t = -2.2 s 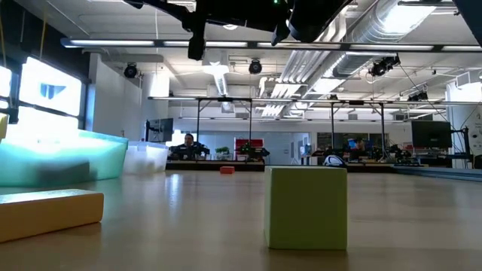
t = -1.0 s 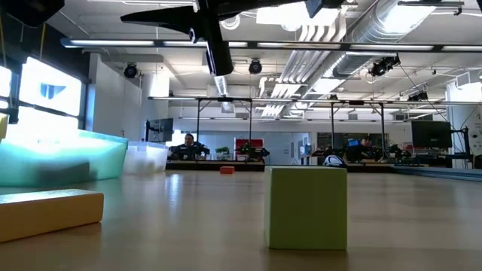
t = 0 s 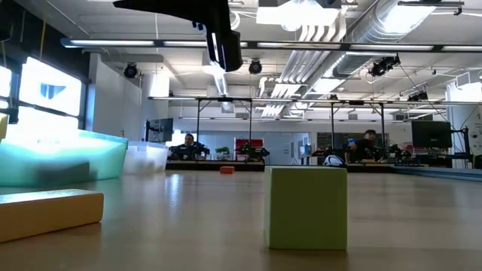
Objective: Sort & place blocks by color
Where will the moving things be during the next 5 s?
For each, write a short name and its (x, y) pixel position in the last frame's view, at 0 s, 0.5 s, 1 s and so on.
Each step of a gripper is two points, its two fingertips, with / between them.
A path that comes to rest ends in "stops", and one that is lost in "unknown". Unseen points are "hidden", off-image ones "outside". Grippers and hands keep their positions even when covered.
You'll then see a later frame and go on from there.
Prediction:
green cube: (306, 208) (306, 208) (306, 208) (306, 208) (304, 207) (302, 206) (300, 205) (276, 190) (241, 146) (225, 112) (223, 79)
robot's left gripper: outside outside outside outside outside outside outside (1, 39)/outside (110, 58)/(90, 38) (172, 58)/(161, 58) (188, 62)/(180, 68)
robot's right gripper: outside outside/(147, 40) (218, 29)/(228, 97) (301, 112)/(283, 136) (317, 167)/(290, 173) (325, 200)/(294, 193) (311, 204)/(292, 200) (283, 187)/(282, 191) (241, 145)/(247, 150) (220, 111)/(227, 116) (220, 75)/(227, 81)

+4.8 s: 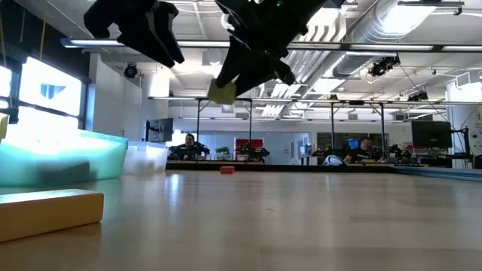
green cube: (222, 92) (224, 59) (239, 37) (229, 29) (223, 24) (221, 25) (219, 25) (209, 39) hidden hidden hidden
robot's left gripper: (182, 62)/(173, 67) (203, 52)/(199, 56) (214, 40)/(218, 41) (219, 32)/(225, 32) (218, 32)/(224, 33) (222, 29)/(228, 28) (224, 29)/(227, 29) (222, 33)/(225, 34) (179, 82)/(180, 86) (150, 111)/(152, 113) (140, 137)/(142, 139)
robot's right gripper: (219, 89)/(226, 94) (221, 57)/(228, 64) (235, 32)/(240, 39) (230, 20)/(234, 28) (219, 18)/(224, 27) (217, 20)/(222, 28) (215, 17)/(220, 26) (214, 15)/(223, 31) (220, 23)/(229, 39) (227, 39)/(236, 53) (243, 68)/(254, 79)

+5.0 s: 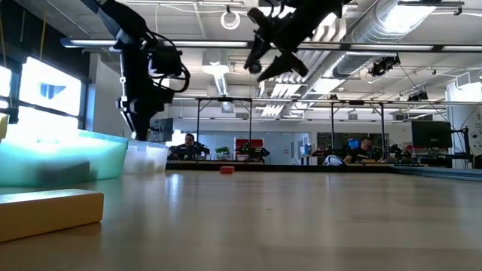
robot's left gripper: (140, 137)/(142, 139) (141, 139)/(144, 141) (141, 139)/(144, 142) (141, 139)/(144, 142) (142, 139)/(145, 141) (142, 139)/(146, 141) (144, 138)/(147, 141) (145, 138)/(149, 141) (147, 138)/(151, 140) (148, 138)/(151, 140) (151, 131)/(153, 133)
robot's right gripper: (243, 68)/(254, 79) (304, 103)/(320, 109) (359, 104)/(376, 102) (385, 98)/(402, 92) (443, 119)/(461, 111) outside outside outside outside outside (416, 166)/(430, 165)

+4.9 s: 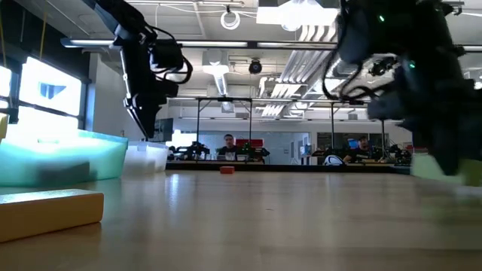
green rectangular block: (449, 169) (302, 104) (237, 60) (221, 39) (219, 37) (216, 50) (190, 83) (151, 113) (139, 121) hidden hidden
robot's left gripper: (148, 135)/(151, 137) (169, 110)/(171, 103) (195, 71)/(190, 53) (222, 38)/(218, 18) (227, 40)/(225, 23) (226, 38)/(225, 29) (198, 88)/(201, 84) (150, 110)/(155, 110) (142, 118)/(150, 118) (138, 120)/(151, 119) (184, 98)/(196, 91)
robot's right gripper: (464, 177)/(478, 174) (297, 108)/(308, 114) (233, 61)/(239, 71) (218, 38)/(222, 49) (217, 33)/(220, 44) (218, 35)/(223, 50) (226, 52)/(236, 68) (238, 65)/(247, 78) (247, 78)/(257, 88) (249, 88)/(258, 98) (253, 91)/(264, 99)

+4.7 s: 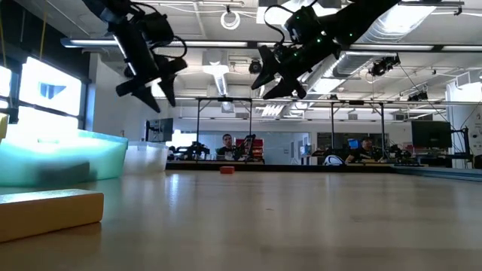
robot's left gripper: (159, 112)/(172, 107) (188, 91)/(200, 84) (169, 81)/(181, 77) (161, 84)/(172, 81) (135, 87)/(145, 88) (132, 86)/(141, 88) (133, 86)/(141, 88) (135, 86)/(143, 88) (136, 86)/(144, 88) (139, 86)/(147, 87) (167, 81)/(176, 79)
robot's right gripper: (251, 89)/(261, 98) (252, 88)/(262, 98) (246, 68)/(257, 77) (223, 73)/(236, 83) (215, 124)/(231, 132) (222, 155)/(239, 160) (218, 153)/(235, 159) (220, 124)/(234, 131) (218, 150)/(234, 157) (223, 154)/(240, 161) (234, 135)/(248, 143)

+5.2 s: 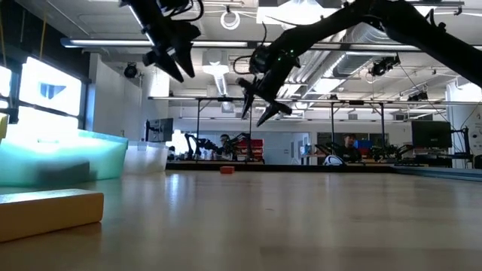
red block: (227, 170) (227, 170) (227, 170) (227, 170) (227, 170) (227, 170) (230, 169) (232, 170) (232, 170) (215, 170) (202, 170)
robot's left gripper: (182, 80)/(192, 77) (202, 104)/(214, 99) (218, 106)/(231, 99) (223, 117)/(237, 112) (224, 150)/(240, 146) (221, 167)/(237, 164) (223, 169)/(236, 165) (226, 170)/(232, 168) (225, 170)/(228, 169) (207, 169)/(211, 168) (196, 166)/(202, 166)
robot's right gripper: (241, 120)/(254, 127) (255, 98)/(267, 105) (260, 99)/(271, 106) (262, 100)/(273, 107) stops

